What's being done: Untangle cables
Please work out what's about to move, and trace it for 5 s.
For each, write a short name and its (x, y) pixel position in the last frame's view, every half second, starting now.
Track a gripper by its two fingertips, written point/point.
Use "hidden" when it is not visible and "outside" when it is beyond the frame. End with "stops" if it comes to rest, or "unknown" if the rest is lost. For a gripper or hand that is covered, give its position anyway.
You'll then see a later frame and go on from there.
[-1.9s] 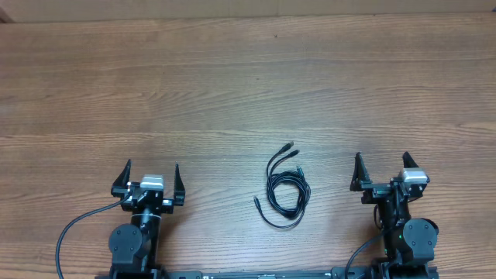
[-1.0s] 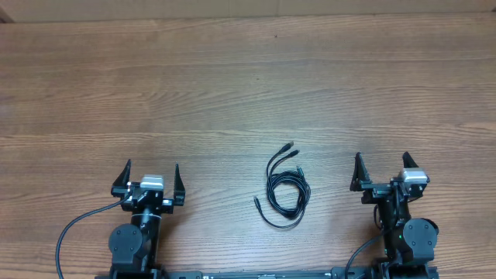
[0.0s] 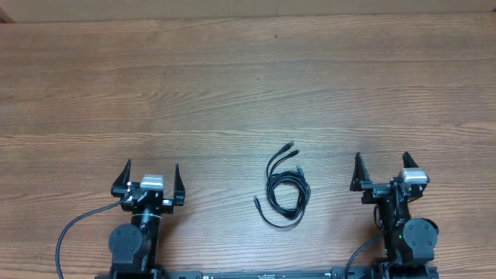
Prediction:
robot's left gripper: (132, 161)/(175, 165) (132, 161)/(175, 165) (133, 161)/(176, 165) (149, 154)/(192, 167) (156, 156)/(197, 170) (155, 159)/(196, 172) (161, 158)/(199, 167) (190, 154)/(220, 171) (194, 149)/(222, 160) (166, 144)/(201, 141) (167, 149)/(201, 140)

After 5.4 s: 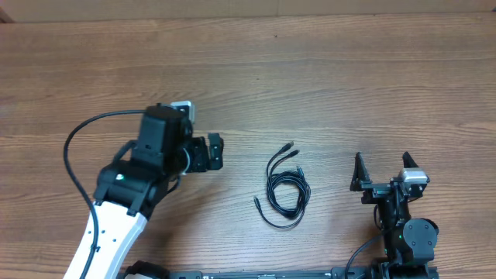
black coiled cable bundle: (286, 189) (286, 189) (286, 189) (286, 189) (286, 189) (286, 189) (286, 189) (286, 189) (286, 189) (279, 186) (269, 168)
robot's left gripper: (182, 145)/(221, 143) (203, 142)/(241, 143) (206, 157)/(243, 155) (204, 154)/(243, 151) (206, 151)/(244, 145) (215, 144)/(251, 139) (233, 161)/(265, 160) (246, 156)/(273, 156) (256, 179)/(282, 185) (263, 185)/(264, 185) (252, 162)/(253, 162)

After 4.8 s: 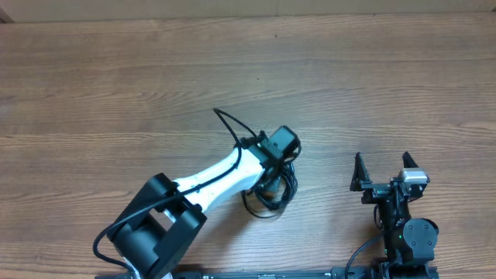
black coiled cable bundle: (274, 184) (259, 148) (231, 129) (209, 130) (188, 132) (190, 140) (226, 157) (261, 175) (267, 181) (267, 179) (274, 180)
robot's left gripper: (257, 178)/(258, 178) (241, 139)/(241, 139) (207, 121)/(207, 121) (151, 111)/(152, 111) (148, 134)/(149, 134) (186, 144)/(186, 144) (228, 150)/(228, 150) (242, 185)/(242, 185) (257, 189)/(259, 189) (256, 176)/(257, 176) (256, 180)/(256, 180)

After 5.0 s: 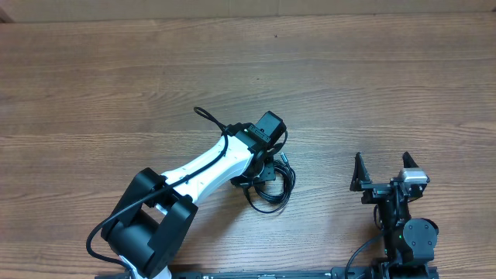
black coiled cable bundle: (274, 180) (274, 179) (275, 177) (276, 176) (277, 173) (281, 175) (281, 177) (284, 174) (285, 172) stops
robot's left gripper: (256, 180)/(256, 180) (257, 178)/(258, 178) (258, 177)/(258, 177) (259, 177)/(259, 176) (260, 178)/(262, 177) (263, 183)/(267, 180) (262, 178)/(263, 178) (265, 172)/(265, 172) (267, 184)/(267, 184) (265, 174)/(266, 174) (263, 172)/(263, 172)

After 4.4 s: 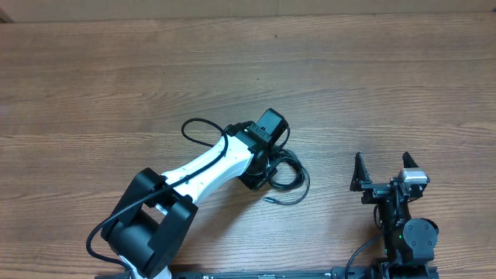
black coiled cable bundle: (286, 170) (284, 170) (283, 170) (284, 164) (288, 152) (295, 141) (310, 146) (313, 150) (313, 152) (314, 153) (314, 169)
robot's left gripper: (265, 176)/(266, 176) (263, 173)/(263, 173) (263, 172)/(263, 172) (265, 168)/(265, 168) (268, 156)/(269, 156) (272, 149)/(272, 149) (288, 153)/(289, 153) (292, 155)/(292, 155) (293, 157)/(293, 157) (293, 157)/(293, 157) (269, 149)/(303, 143)
robot's right gripper: (360, 154)/(403, 154) (360, 154)/(403, 154) (357, 153)/(399, 149) (323, 182)/(343, 160) (324, 180)/(328, 176) (332, 170)/(326, 180) (332, 166)/(329, 177) (335, 161)/(334, 169) (333, 164)/(333, 167) (333, 166)/(333, 166) (332, 172)/(332, 172)

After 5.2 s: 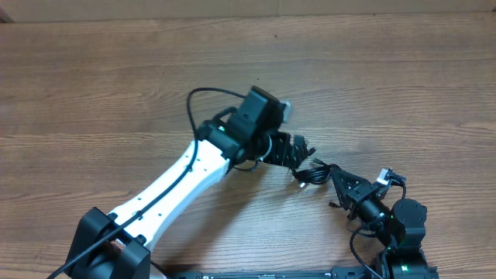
black coiled cable bundle: (315, 174) (315, 176) (315, 178) (316, 180) (316, 181) (316, 179) (317, 176) (319, 176) (322, 177) stops
robot's left gripper: (274, 149)/(307, 156) (286, 154)/(311, 175) (290, 157)/(313, 177) (301, 172)/(306, 177) (302, 176)/(302, 176) (300, 173)/(300, 174) (290, 154)/(290, 154) (293, 150)/(294, 150) (301, 170)/(308, 175) (295, 165)/(313, 182) (298, 163)/(316, 181)

